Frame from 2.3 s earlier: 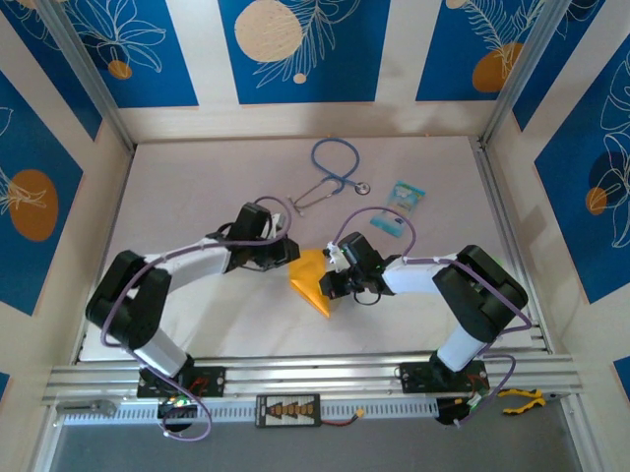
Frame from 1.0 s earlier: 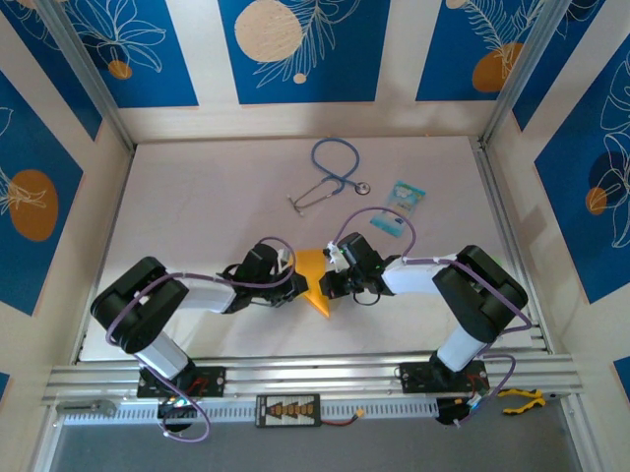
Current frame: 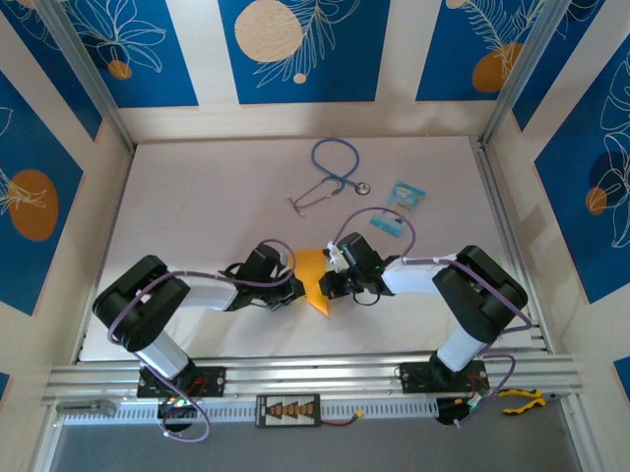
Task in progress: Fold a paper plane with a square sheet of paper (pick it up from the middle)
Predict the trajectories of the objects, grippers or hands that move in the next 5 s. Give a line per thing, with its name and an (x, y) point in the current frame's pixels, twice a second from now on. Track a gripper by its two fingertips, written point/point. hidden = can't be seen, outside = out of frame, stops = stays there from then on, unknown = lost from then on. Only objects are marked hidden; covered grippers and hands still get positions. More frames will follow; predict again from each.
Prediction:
robot's right gripper: (322, 288)/(323, 287) (322, 287)/(323, 287) (323, 287)/(323, 287) (324, 273)/(329, 273) (315, 306)/(316, 306) (313, 305)/(313, 305) (317, 310)/(318, 310) (329, 319)/(329, 319) (316, 304)/(317, 304) (325, 313)/(326, 313) (331, 311)/(331, 311)

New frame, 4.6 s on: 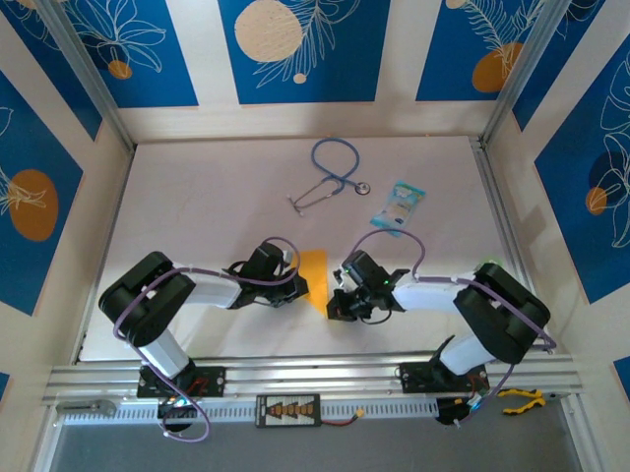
robot's left gripper: (308, 291)/(308, 291) (309, 290)/(309, 290) (309, 290)/(309, 290) (309, 290)/(309, 290) (309, 290)/(309, 290) (316, 287)/(316, 287) (316, 294)/(316, 294) (310, 290)/(311, 290) (296, 279)/(297, 279) (290, 271)/(291, 270) (298, 284)/(298, 284)
robot's right gripper: (329, 316)/(330, 316) (327, 308)/(327, 309) (319, 307)/(319, 307) (326, 310)/(326, 310) (317, 301)/(317, 301) (322, 305)/(322, 305) stops

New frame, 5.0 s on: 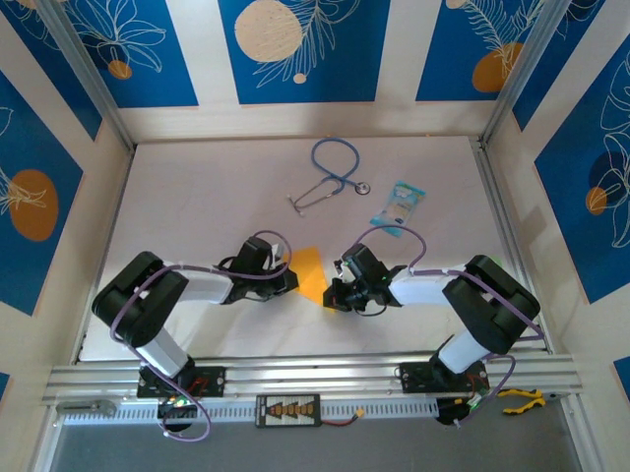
robot's left gripper: (298, 285)/(298, 284) (298, 285)/(298, 284) (298, 285)/(298, 284) (299, 284)/(299, 284) (298, 277)/(301, 276) (283, 271)/(290, 268) (282, 275)/(290, 272) (283, 275)/(291, 272) (284, 275)/(293, 271) (288, 277)/(297, 272) (292, 275)/(299, 270)
robot's right gripper: (325, 303)/(326, 303) (307, 288)/(308, 288) (313, 301)/(314, 301) (341, 312)/(341, 312) (341, 283)/(346, 285) (328, 278)/(335, 280) (327, 279)/(332, 281) (329, 279)/(329, 279) (328, 276)/(328, 276) (328, 272)/(328, 273) (328, 270)/(328, 271)

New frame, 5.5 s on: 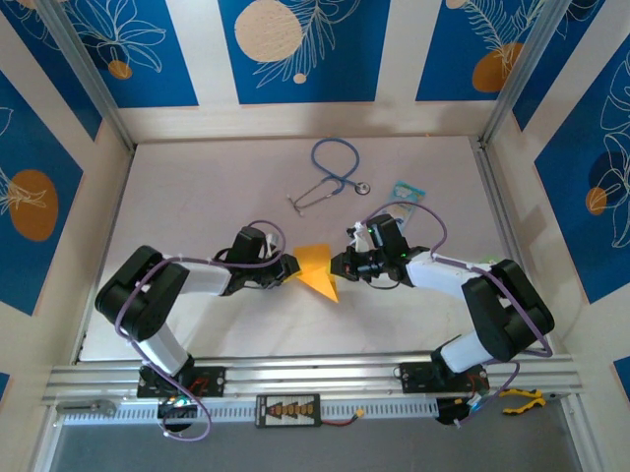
robot's right gripper: (328, 270)/(329, 270) (332, 272)/(332, 273) (343, 275)/(349, 276) (344, 272)/(360, 267) (349, 271)/(364, 266) (344, 280)/(355, 274) (332, 297)/(341, 287) (327, 297)/(336, 286) (324, 296)/(333, 286) (322, 291)/(329, 283) (325, 287)/(328, 283)

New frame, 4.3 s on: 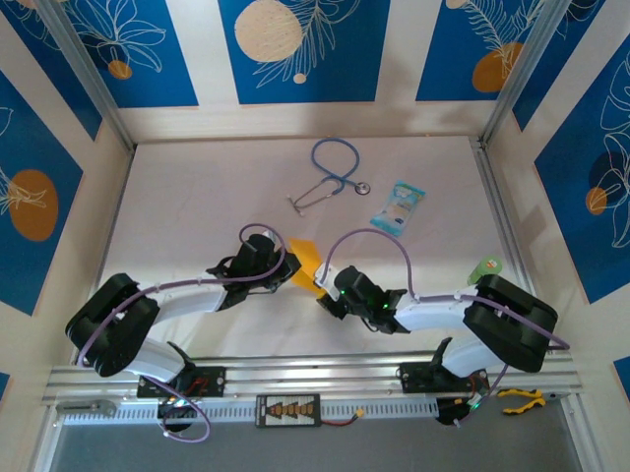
robot's left gripper: (299, 264)/(299, 264) (299, 264)/(299, 264) (291, 266)/(298, 260) (286, 262)/(298, 252) (290, 260)/(294, 256) stops
robot's right gripper: (323, 293)/(330, 284) (324, 289)/(330, 282) (326, 285)/(327, 284) (325, 285)/(327, 283) (325, 286)/(328, 283) (323, 286)/(328, 281) (322, 286)/(328, 281) (323, 285)/(331, 277) (321, 281)/(329, 273) stops

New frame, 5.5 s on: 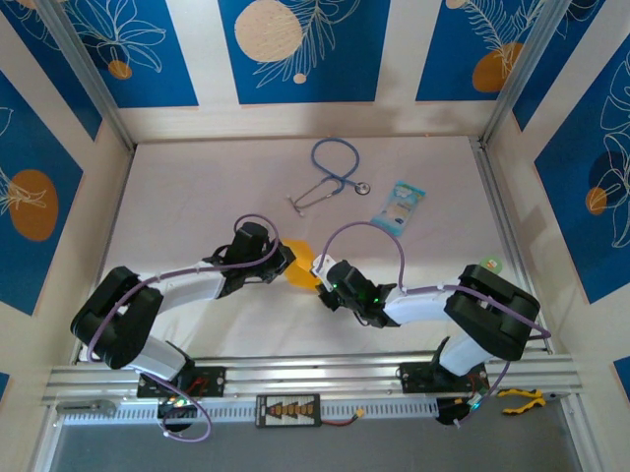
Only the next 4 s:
robot's left gripper: (293, 257)/(293, 257) (289, 259)/(295, 253) (281, 256)/(288, 249) (280, 258)/(287, 251) (281, 259)/(286, 255) (287, 272)/(287, 272) (293, 274)/(293, 274) (296, 273)/(296, 273) (292, 277)/(292, 277)
robot's right gripper: (322, 281)/(325, 278) (322, 282)/(323, 282) (315, 282)/(316, 282) (315, 287)/(315, 286) stops

